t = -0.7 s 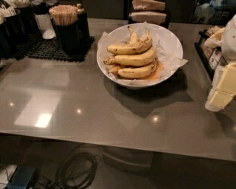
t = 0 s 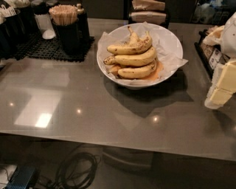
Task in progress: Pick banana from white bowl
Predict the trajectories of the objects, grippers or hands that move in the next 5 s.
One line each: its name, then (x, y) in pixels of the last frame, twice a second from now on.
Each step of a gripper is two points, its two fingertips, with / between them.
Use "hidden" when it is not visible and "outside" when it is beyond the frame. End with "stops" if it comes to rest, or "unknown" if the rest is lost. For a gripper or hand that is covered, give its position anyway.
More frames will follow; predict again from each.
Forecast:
robot gripper: (210, 105)/(205, 42) (187, 85)/(178, 31) (165, 65)/(151, 20) (163, 63)/(151, 18) (156, 60)/(145, 17) (149, 56)/(139, 19) (143, 51)/(138, 26) (142, 52)/(137, 27) (139, 53)/(133, 28) (137, 53)/(132, 31) (136, 51)/(133, 34)

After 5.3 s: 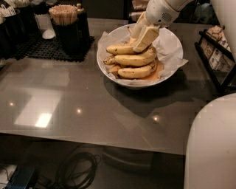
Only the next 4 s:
spotted yellow banana: (131, 47) (131, 47) (130, 47) (131, 47) (131, 47) (131, 46) (132, 42) (134, 37) (136, 31)
robot gripper: (136, 50)/(133, 37) (136, 52)/(134, 36) (136, 54)/(133, 35) (136, 54)/(134, 37) (135, 53)/(133, 38) (135, 52)/(133, 39) (137, 49)/(135, 36) (140, 44)/(139, 29) (143, 39)/(142, 23)

